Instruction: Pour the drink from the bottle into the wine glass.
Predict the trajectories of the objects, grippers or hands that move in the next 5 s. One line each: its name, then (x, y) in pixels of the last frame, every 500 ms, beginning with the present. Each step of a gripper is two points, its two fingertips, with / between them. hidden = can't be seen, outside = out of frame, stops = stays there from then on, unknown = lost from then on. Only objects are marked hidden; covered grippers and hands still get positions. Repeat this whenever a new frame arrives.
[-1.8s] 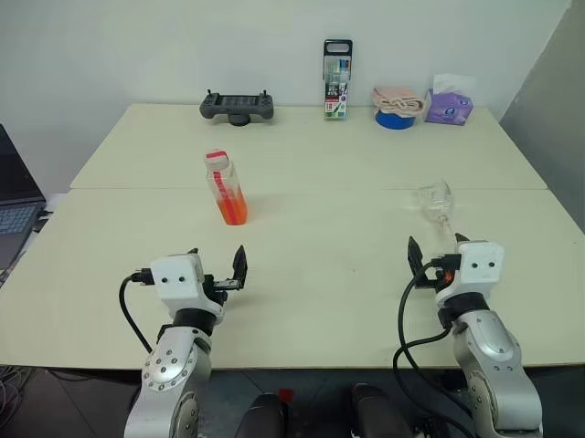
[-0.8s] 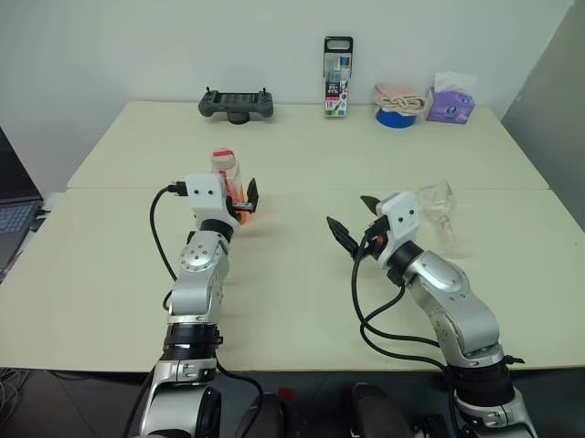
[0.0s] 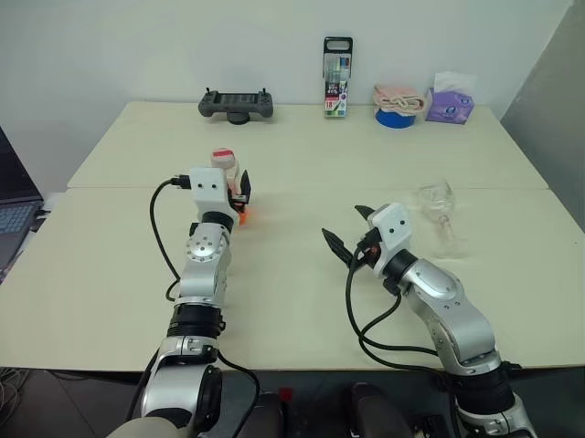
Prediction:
clear bottle of orange drink: (230, 188) (267, 210) (307, 231) (320, 237) (336, 253) (341, 252) (335, 242) (331, 239) (345, 242) (352, 251) (345, 251)
bottle cap with red stripe: (223, 157) (263, 177) (308, 198) (323, 204) (339, 219) (345, 219) (338, 210) (335, 206) (348, 209) (356, 218) (349, 218)
left gripper: (214, 172)/(246, 169) (255, 190)/(281, 195) (299, 209)/(323, 224) (314, 214)/(337, 232) (333, 227)/(355, 250) (337, 227)/(358, 252) (329, 217)/(350, 240) (325, 214)/(347, 235) (341, 217)/(364, 241) (352, 226)/(372, 253) (342, 227)/(363, 252)
right gripper: (322, 228)/(355, 205) (311, 207)/(342, 179) (299, 201)/(329, 171) (300, 208)/(321, 186) (321, 227)/(327, 204) (322, 241)/(326, 203) (316, 223)/(336, 187) (314, 207)/(337, 186) (329, 216)/(337, 192) (332, 249)/(330, 204) (322, 245)/(329, 194)

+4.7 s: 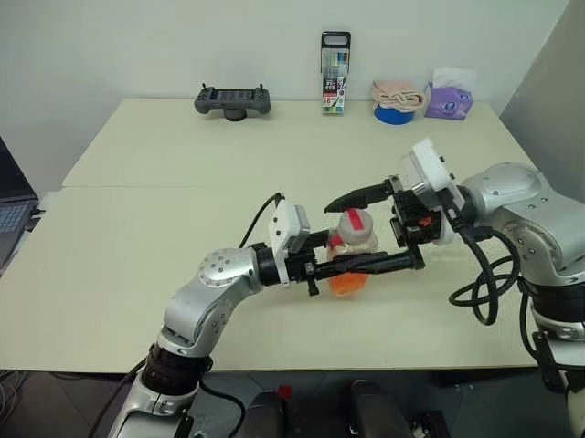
clear bottle of orange drink: (351, 255) (341, 248) (340, 244) (340, 240) (337, 242) (337, 240) (336, 241) (335, 242) (335, 242) (335, 239) (348, 246)
bottle cap with red stripe: (356, 224) (345, 214) (344, 212) (343, 208) (341, 210) (340, 209) (339, 210) (338, 211) (338, 211) (338, 208) (354, 216)
left gripper: (351, 231)/(370, 258) (336, 224)/(358, 248) (336, 221)/(360, 243) (333, 216)/(357, 239) (331, 217)/(353, 241) (329, 217)/(352, 240) (329, 218)/(353, 240) (330, 218)/(353, 240) (330, 218)/(354, 239) (329, 214)/(354, 235) (346, 221)/(368, 245)
right gripper: (327, 266)/(324, 211) (318, 232)/(332, 183) (314, 212)/(339, 174) (315, 218)/(340, 181) (315, 233)/(338, 193) (307, 222)/(333, 186) (309, 214)/(337, 181) (314, 216)/(338, 188) (318, 213)/(334, 193) (319, 212)/(331, 191) (337, 226)/(339, 200)

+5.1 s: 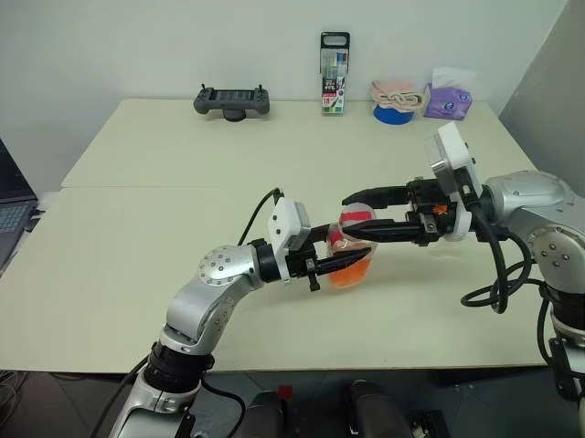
clear bottle of orange drink: (351, 248) (351, 256) (349, 259) (347, 257) (345, 256) (337, 245) (335, 249) stops
bottle cap with red stripe: (357, 218) (359, 227) (357, 231) (354, 228) (351, 226) (341, 214) stops
left gripper: (350, 223)/(372, 248) (352, 231)/(372, 259) (350, 235)/(370, 262) (347, 232)/(367, 259) (344, 230)/(365, 256) (332, 220)/(356, 242) (331, 225)/(354, 247) stops
right gripper: (342, 230)/(342, 203) (345, 240)/(342, 212) (344, 243)/(341, 217) (340, 239)/(338, 214) (337, 237)/(336, 212) (325, 224)/(329, 195) (330, 234)/(334, 185) (321, 222)/(335, 184) (321, 213)/(333, 193) (322, 211)/(329, 198) (319, 219)/(331, 197)

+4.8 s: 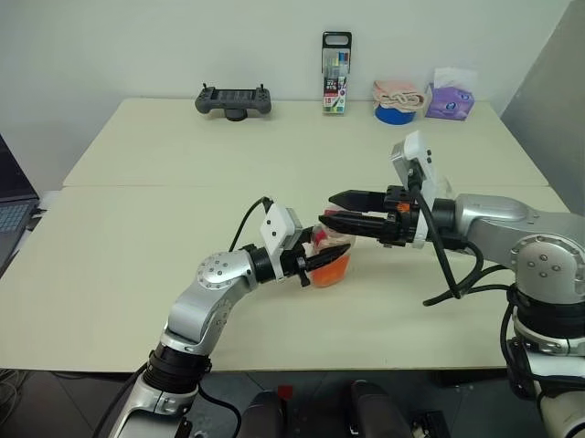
clear bottle of orange drink: (333, 248) (332, 246) (332, 246) (333, 248) (332, 243) (332, 238) (320, 232) (276, 209) (231, 187) (206, 182) (199, 184)
bottle cap with red stripe: (337, 215) (336, 215) (337, 214) (337, 213) (404, 226) (471, 239) (503, 252) hidden hidden (505, 266) (505, 266)
left gripper: (328, 224)/(351, 245) (327, 222)/(350, 242) (327, 222)/(350, 242) (328, 224)/(351, 245) (327, 219)/(350, 238) (325, 214)/(349, 232) (313, 208)/(337, 225) (265, 190)/(290, 198) (216, 172)/(242, 172) (190, 168)/(218, 166) (180, 185)/(221, 183)
right gripper: (318, 217)/(328, 199) (320, 221)/(335, 193) (319, 221)/(336, 197) (322, 217)/(335, 200) (389, 225)/(406, 217) (457, 233)/(477, 233) (461, 240)/(485, 239) (392, 234)/(416, 222) (322, 228)/(348, 204) (290, 229)/(315, 200) (289, 231)/(314, 202)

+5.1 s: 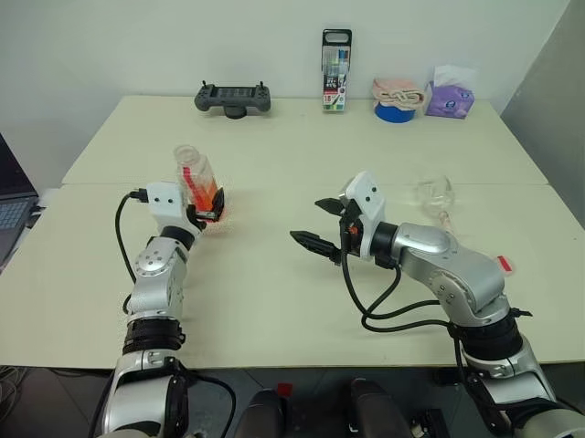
clear bottle of orange drink: (198, 184) (198, 184) (198, 184) (198, 184) (198, 184) (198, 184) (186, 188) (198, 184) stops
bottle cap with red stripe: (505, 266) hidden (498, 262) (498, 262) (498, 262) (498, 262) hidden (494, 261) stops
clear wine glass: (444, 216) (439, 214) (439, 214) (439, 214) (439, 214) (451, 210) (386, 117) (314, 159) (306, 182) (324, 196) (319, 197)
left gripper: (178, 189)/(222, 187) (176, 212)/(218, 214) (272, 227)/(301, 249) (319, 223)/(344, 252) (338, 221)/(364, 252) (339, 223)/(365, 255) (277, 216)/(306, 235) (249, 221)/(280, 238) (249, 221)/(280, 239) (248, 224)/(278, 242) (239, 222)/(270, 238)
right gripper: (290, 232)/(314, 203) (300, 232)/(324, 203) (374, 183)/(407, 167) (423, 195)/(443, 181) (427, 213)/(448, 197) (444, 219)/(456, 206) (388, 144)/(399, 137) (313, 177)/(323, 175) (305, 200)/(315, 197) (314, 211)/(328, 210) (309, 236)/(324, 225)

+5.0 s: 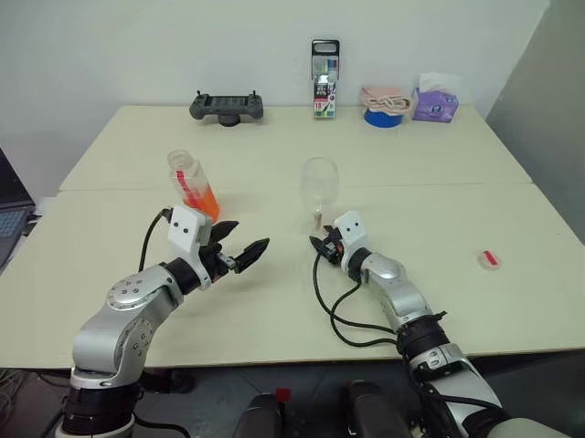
clear bottle of orange drink: (198, 184) (202, 184) (200, 184) (200, 183) (200, 183) (209, 174) (223, 160) (263, 133) (281, 130) (293, 127) (292, 126)
bottle cap with red stripe: (494, 261) (497, 265) (498, 265) (500, 265) (503, 265) (507, 268) (512, 273) hidden (504, 266) stops
clear wine glass: (319, 197) (326, 198) (327, 198) (328, 198) (330, 197) (333, 197) (339, 196) (330, 197) stops
left gripper: (239, 222)/(270, 238) (204, 216)/(240, 226) (164, 191)/(207, 196) (171, 181)/(213, 183) (178, 171)/(219, 170) (190, 158)/(228, 157) (206, 143)/(239, 144) (265, 113)/(292, 130) (302, 104)/(303, 140) (318, 109)/(308, 144) (319, 115)/(304, 148)
right gripper: (309, 236)/(324, 225) (328, 240)/(351, 213) (366, 192)/(383, 143) (355, 196)/(370, 149) (344, 201)/(356, 155) (349, 201)/(364, 157) (360, 201)/(381, 159) (364, 224)/(388, 181) (366, 220)/(391, 178) stops

